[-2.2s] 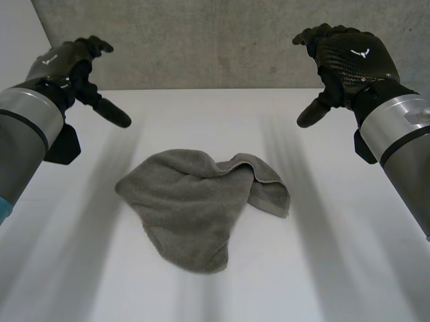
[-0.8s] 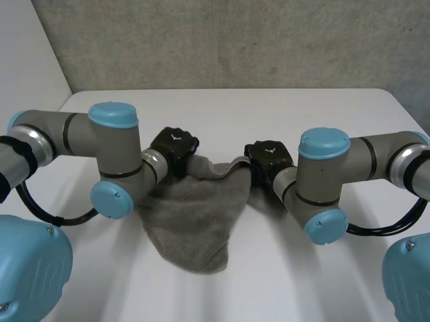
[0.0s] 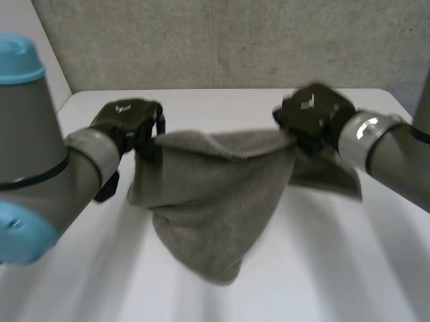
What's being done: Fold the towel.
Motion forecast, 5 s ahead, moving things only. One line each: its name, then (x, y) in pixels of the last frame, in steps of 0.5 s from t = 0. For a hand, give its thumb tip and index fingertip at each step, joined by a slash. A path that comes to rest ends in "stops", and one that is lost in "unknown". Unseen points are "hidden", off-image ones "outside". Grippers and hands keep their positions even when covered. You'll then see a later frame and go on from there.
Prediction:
gray towel: (225, 190) (198, 129) (215, 197) (215, 200) (215, 200) (213, 175) (224, 156) (215, 85) (216, 96) (222, 131) (227, 167)
left robot hand: (152, 156)/(161, 131) (134, 127)/(138, 99) (182, 221)/(187, 143) (150, 189)/(174, 135) (154, 186)/(173, 149) (134, 141)/(146, 113) (93, 91)/(98, 55) (70, 17)/(76, 9) (87, 57)/(97, 49) (111, 128)/(126, 109) (135, 199)/(155, 170)
right robot hand: (306, 148)/(278, 119) (300, 114)/(272, 76) (296, 208)/(271, 176) (296, 237)/(267, 202) (296, 239)/(267, 205) (321, 190)/(299, 155) (367, 138)/(336, 104) (357, 41)/(336, 22) (341, 74)/(321, 55) (327, 142)/(305, 118) (313, 211)/(288, 182)

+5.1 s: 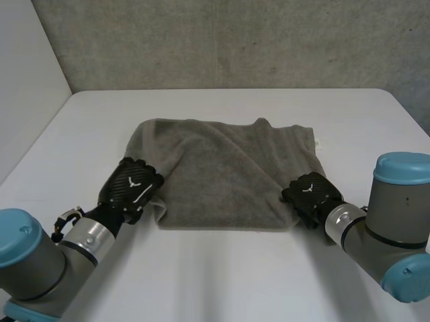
gray towel: (228, 174) (228, 174) (228, 166) (231, 150) (230, 170) (217, 109) (216, 107) (223, 145) (230, 184) stops
left robot hand: (140, 213)/(161, 182) (122, 206)/(140, 170) (99, 185)/(113, 147) (68, 143)/(78, 108) (79, 147)/(87, 121) (81, 105)/(88, 78) (89, 106)/(96, 79) (100, 135)/(109, 110) (112, 164)/(122, 141) (110, 155)/(112, 90) (114, 173)/(102, 109)
right robot hand: (310, 225)/(285, 195) (330, 224)/(310, 189) (361, 199)/(338, 159) (405, 136)/(373, 90) (392, 155)/(352, 120) (372, 120)/(341, 83) (361, 121)/(333, 85) (355, 145)/(328, 113) (349, 169)/(322, 141) (355, 176)/(332, 120) (359, 214)/(339, 179)

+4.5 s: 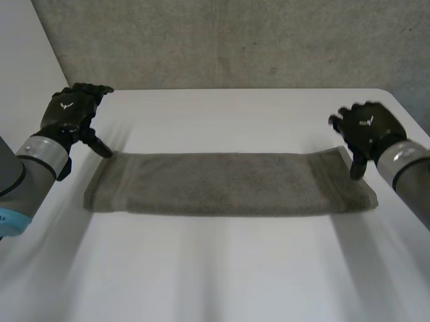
gray towel: (230, 184) (230, 184) (273, 191) (228, 198) (215, 200) (215, 200) (216, 200) (218, 198) (219, 193) (220, 188) (222, 190)
left robot hand: (110, 155)/(112, 90) (114, 173)/(102, 109) (120, 178)/(109, 111) (124, 181)/(115, 116) (149, 193)/(147, 125) (157, 212)/(166, 158) (165, 226)/(183, 187) (185, 214)/(209, 170) (190, 191)/(210, 148) (194, 169)/(211, 126) (174, 202)/(190, 156)
right robot hand: (355, 176)/(332, 120) (359, 214)/(339, 179) (411, 171)/(389, 139) (245, 205)/(210, 167) (280, 231)/(249, 181) (294, 232)/(268, 181) (290, 229)/(267, 180) (296, 229)/(274, 181) (297, 230)/(274, 181) (297, 230)/(275, 181) (296, 228)/(274, 185)

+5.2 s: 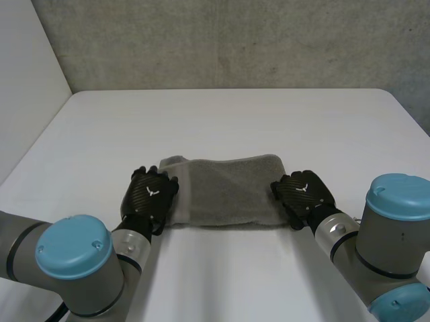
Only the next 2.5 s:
gray towel: (223, 192) (230, 199) (228, 203) (232, 204) (228, 208) (221, 210)
left robot hand: (159, 229)/(176, 182) (159, 174)/(167, 109) (176, 153)/(179, 78) (216, 192)/(229, 121) (217, 232)/(226, 171) (195, 233)/(204, 170)
right robot hand: (296, 226)/(274, 187) (270, 235)/(244, 199) (226, 235)/(197, 195) (273, 212)/(252, 157) (270, 221)/(249, 168) (256, 225)/(234, 172)

